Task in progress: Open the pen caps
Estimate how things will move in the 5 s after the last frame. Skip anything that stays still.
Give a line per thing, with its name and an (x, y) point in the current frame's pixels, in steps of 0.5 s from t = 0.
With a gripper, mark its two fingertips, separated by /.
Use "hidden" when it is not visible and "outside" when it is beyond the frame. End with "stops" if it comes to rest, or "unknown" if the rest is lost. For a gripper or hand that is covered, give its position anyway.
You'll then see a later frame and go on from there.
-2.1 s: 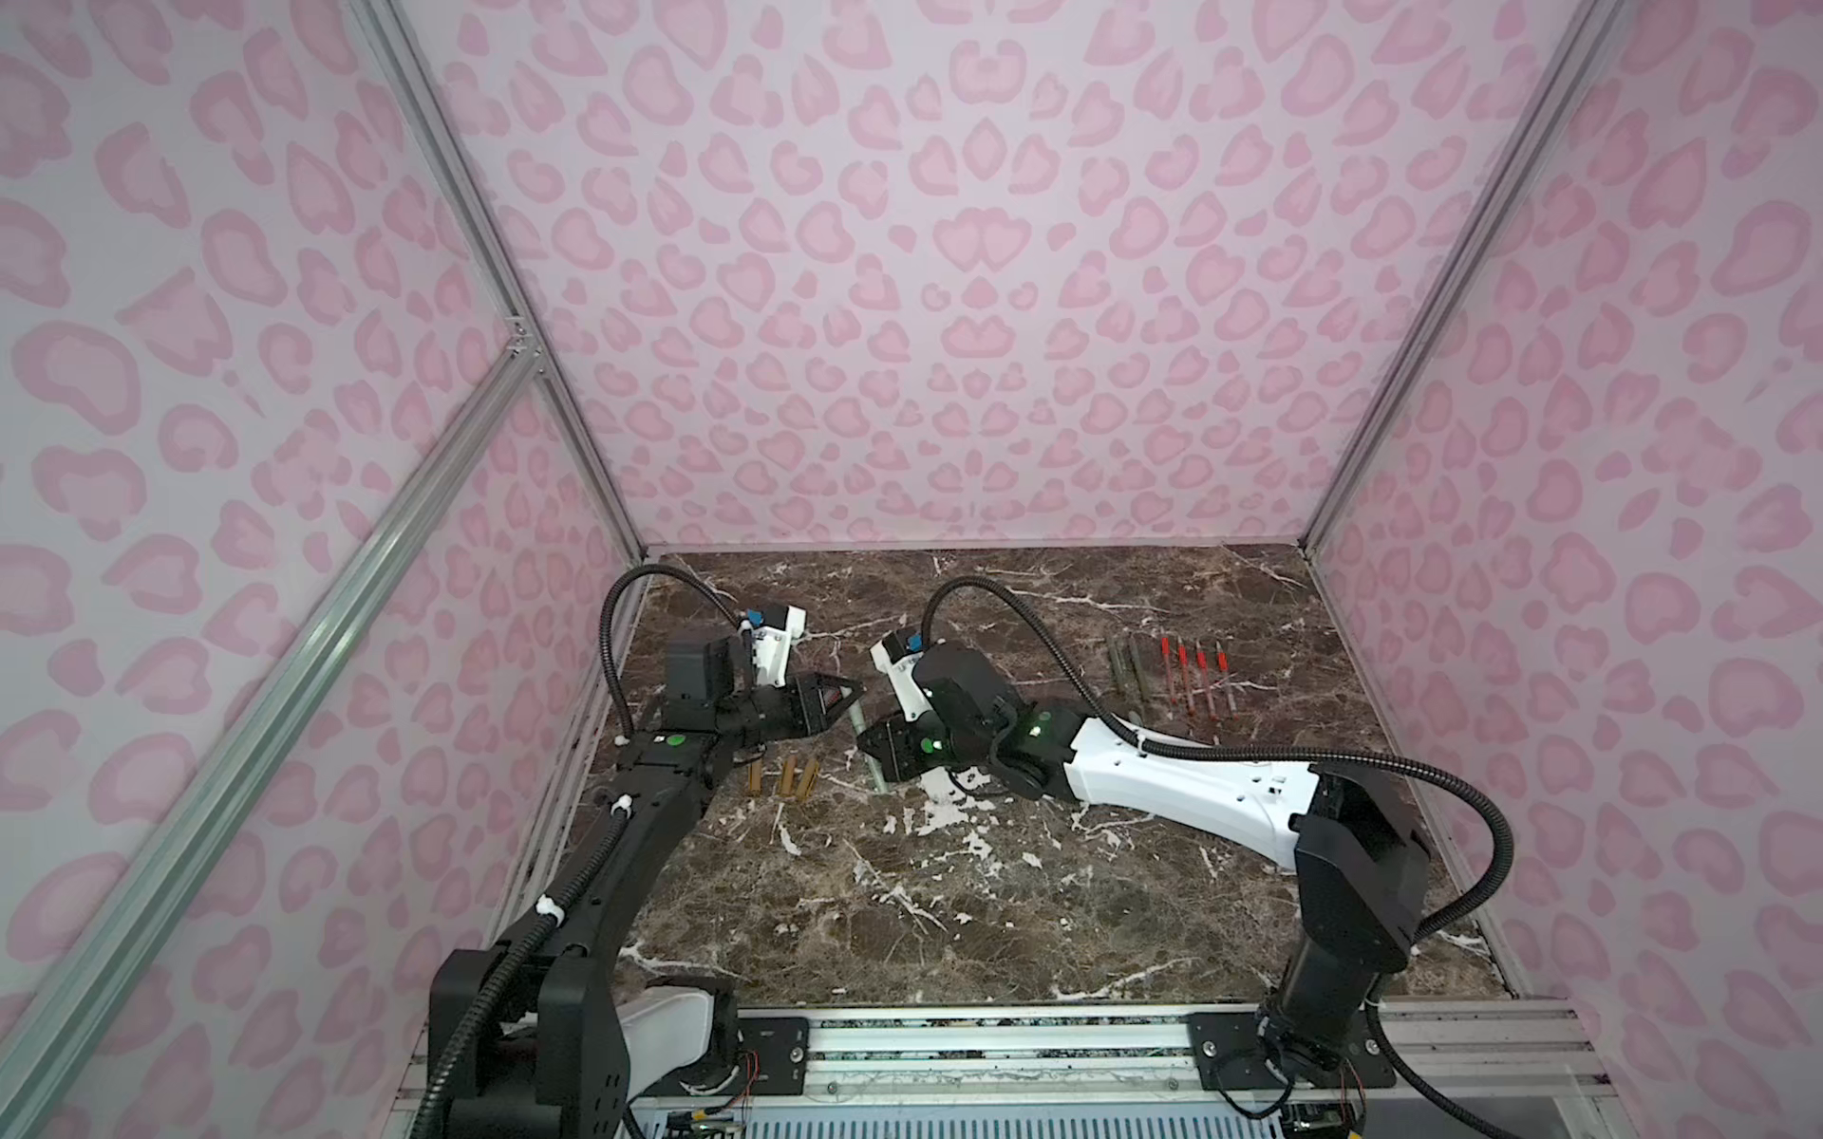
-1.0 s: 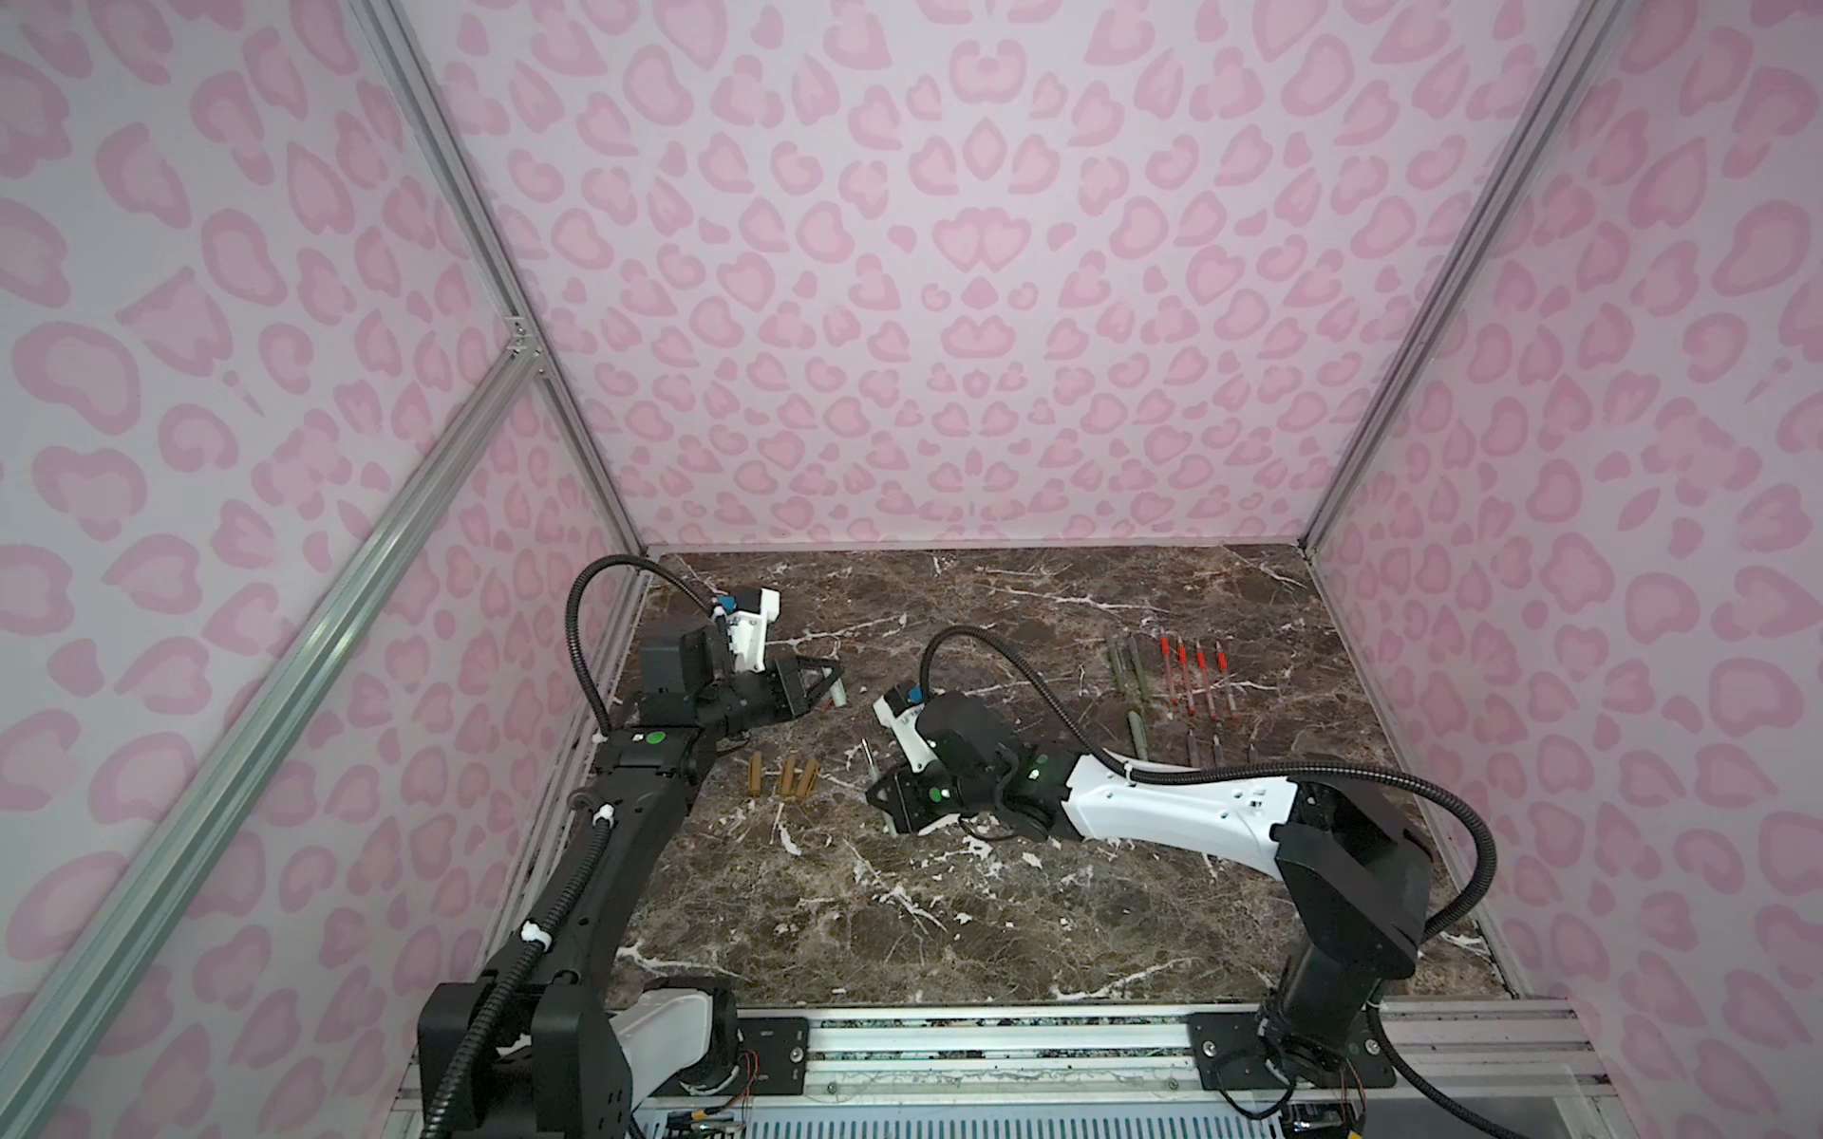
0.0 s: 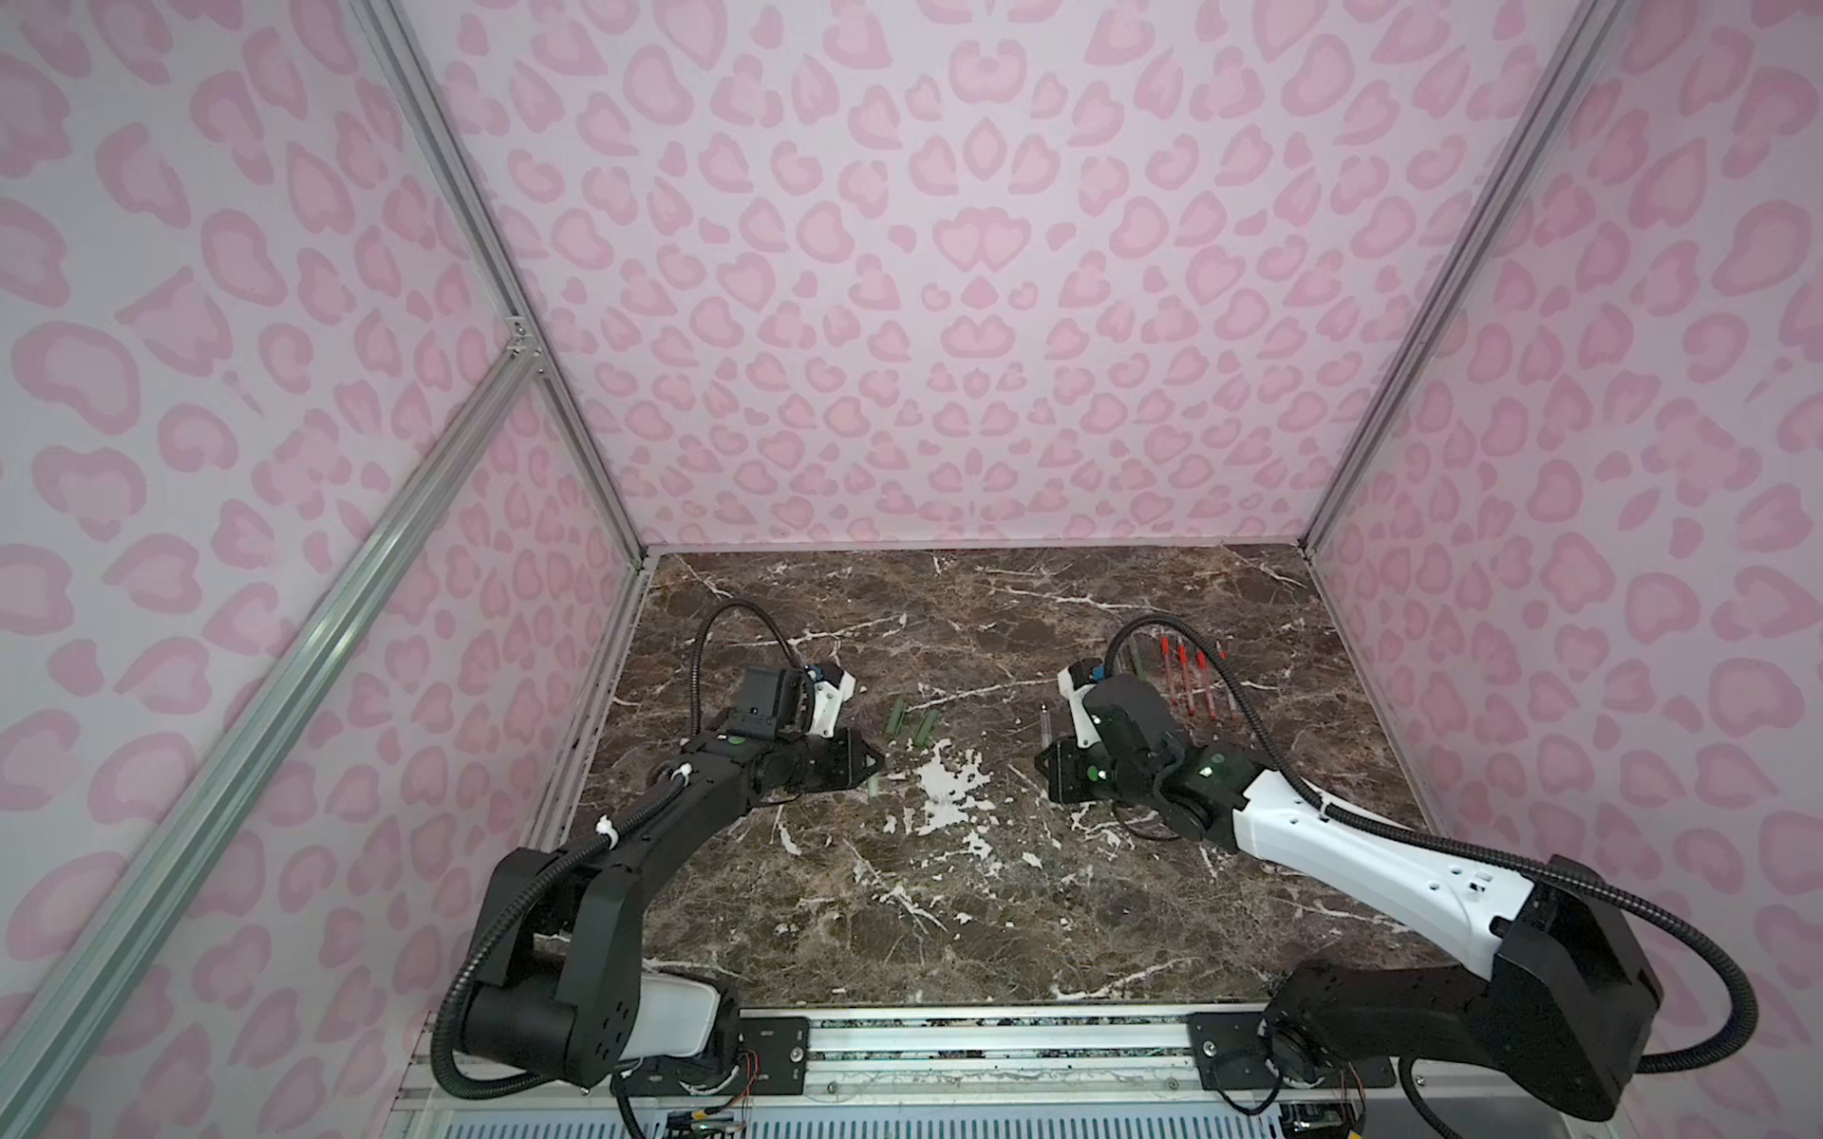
light green pen body: (1045, 746) (1114, 743) (1131, 738) (1125, 695) (1114, 655) (1093, 655) stops
robot's left gripper: (878, 760)/(883, 759) (892, 779)/(898, 778) (882, 782)/(896, 779) (861, 742)/(900, 740) (789, 711)/(851, 714) (748, 696)/(812, 696) stops
robot's right gripper: (1039, 760)/(1043, 760) (1100, 763)/(1104, 763) (1120, 759)/(1124, 760) (1122, 708)/(1126, 708) (1107, 660)/(1111, 660) (1081, 652)/(1085, 652) (1078, 655)/(1083, 655) (1081, 657)/(1094, 658) (1116, 698)/(1136, 699) (1133, 758)/(1150, 759) (1134, 762)/(1136, 762)

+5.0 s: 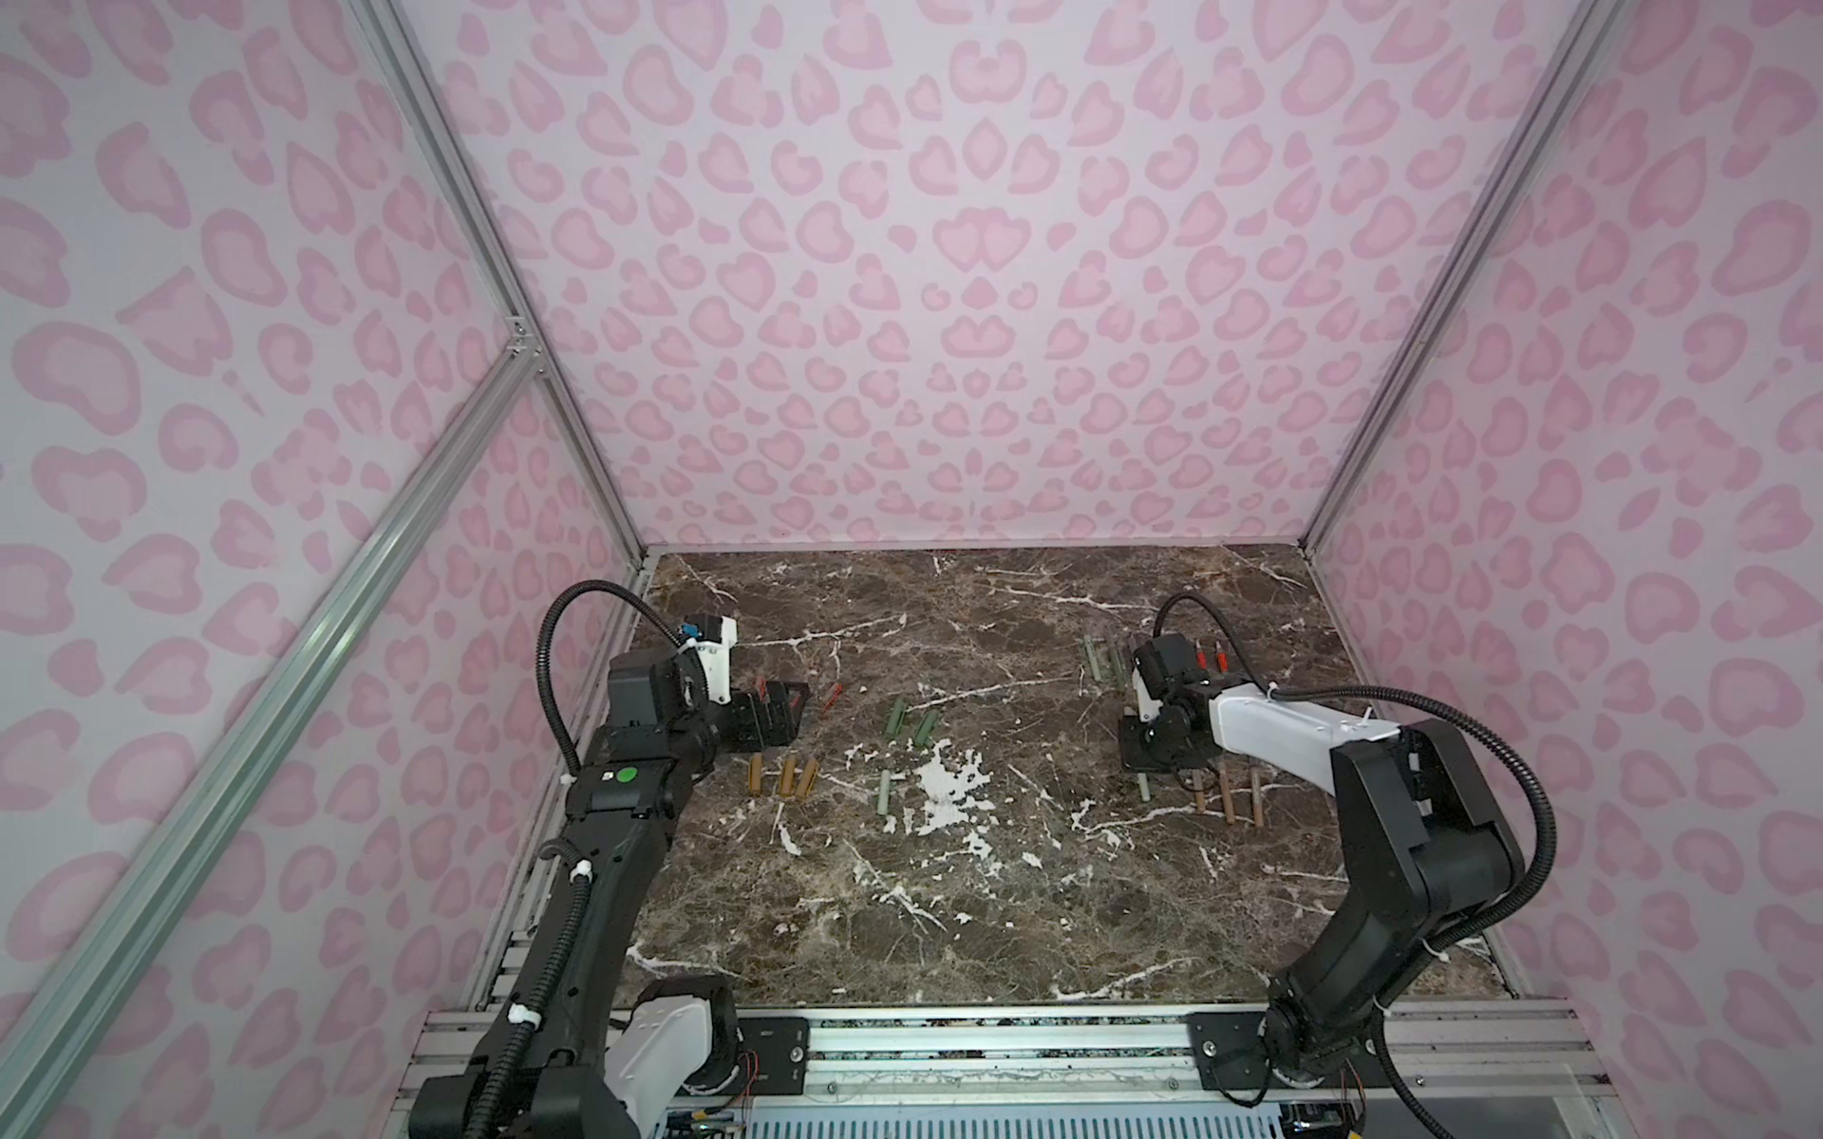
light green pen body: (1139, 763) (1040, 744) (940, 724) (893, 737) (881, 742) (882, 756) (919, 799) (996, 785) (1072, 768) (1090, 762) (1101, 727)
light green pen cap: (1131, 729) (1030, 710) (929, 690) (882, 703) (872, 708) (867, 710) (859, 702) (890, 728) (912, 789) (914, 801) (909, 809)
robot's left gripper: (741, 691)/(803, 687) (768, 693)/(824, 693) (832, 702)/(869, 702) (870, 699)/(886, 697) (874, 696)/(878, 696) (871, 693)/(875, 693) (859, 684)/(862, 683) (890, 717)/(894, 716) (922, 781)/(927, 781) (923, 789)/(932, 788) (913, 773)/(937, 772)
robot's right gripper: (1134, 762)/(1136, 762) (1037, 740)/(1040, 740) (930, 730)/(933, 729) (887, 741)/(890, 740) (873, 743)/(877, 741) (869, 754)/(873, 752) (922, 818)/(926, 816) (991, 796)/(995, 796) (1058, 779)/(1063, 779) (1081, 776)/(1085, 776) (1099, 744)/(1104, 744)

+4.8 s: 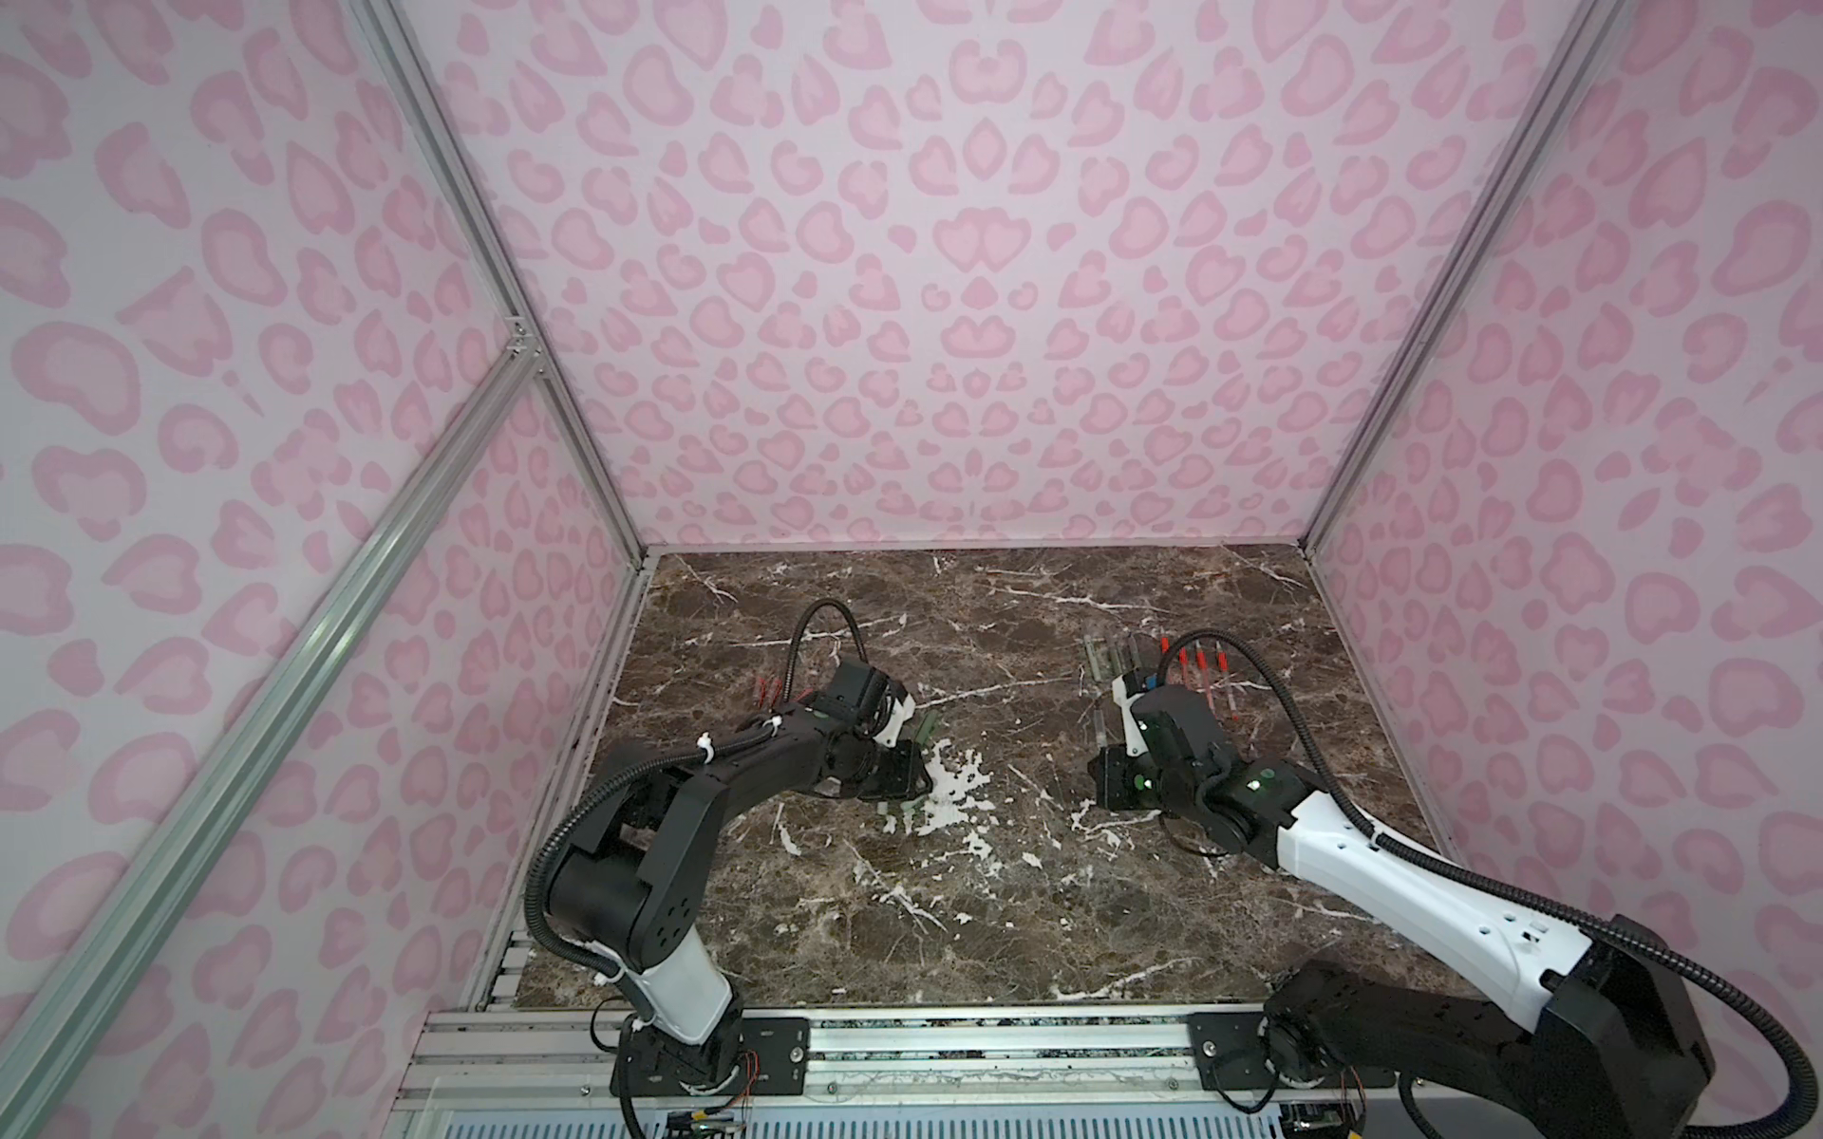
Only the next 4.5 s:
light green pen body: (1102, 749) (1099, 694) (1085, 657) (1067, 654) stops
robot's left gripper: (916, 785)/(935, 784) (894, 744)/(930, 747) (775, 702)/(833, 700) (721, 696)/(786, 687) (720, 696)/(785, 687) (716, 694)/(781, 686) (707, 680)/(776, 676) (725, 705)/(790, 708) (721, 711)/(786, 714) (700, 694)/(767, 688)
robot's right gripper: (1092, 766)/(1097, 766) (1104, 700)/(1108, 700) (1077, 656)/(1081, 657) (1061, 655)/(1065, 655) (1058, 656)/(1069, 656) (1060, 652)/(1076, 653) (1113, 615)/(1154, 619) (1211, 677)/(1284, 693) (1218, 708)/(1290, 719) (1207, 701)/(1277, 711)

